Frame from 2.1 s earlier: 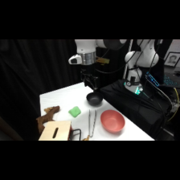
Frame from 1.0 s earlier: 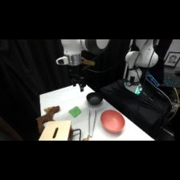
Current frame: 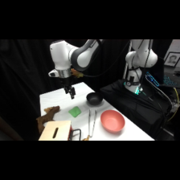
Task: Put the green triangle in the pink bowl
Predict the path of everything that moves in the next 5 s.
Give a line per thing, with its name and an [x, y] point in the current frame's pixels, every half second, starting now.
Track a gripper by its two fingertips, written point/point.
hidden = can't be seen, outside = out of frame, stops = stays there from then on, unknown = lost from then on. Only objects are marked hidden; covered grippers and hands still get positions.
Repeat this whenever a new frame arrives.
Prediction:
green triangle bean bag: [75, 112] [75, 112] [75, 112] [75, 112] [75, 112] [74, 112] [74, 110] [72, 106] [71, 97] [75, 93] [84, 96]
gripper: [67, 93]/[73, 98] [68, 99]/[74, 105] [71, 104]/[76, 109] [72, 106]/[78, 112] [74, 108]/[78, 113] [74, 109]/[76, 111] [75, 109]/[75, 110] [73, 105]/[73, 106] [72, 97]/[73, 98] [76, 93]/[77, 94] [84, 95]/[86, 96]

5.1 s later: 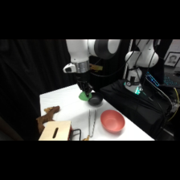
green triangle bean bag: [85, 96] [95, 100] [105, 104] [107, 109] [108, 114] [109, 118] [111, 121] [112, 122] stops
gripper: [86, 95]/[87, 96] [96, 98]/[98, 99] [105, 103]/[107, 103] [109, 107]/[111, 108] [108, 112]/[111, 112] [110, 116]/[111, 117] [111, 119]/[113, 119] [109, 118]/[116, 122] [107, 116]/[119, 122] [108, 114]/[120, 119] [109, 106]/[122, 112]

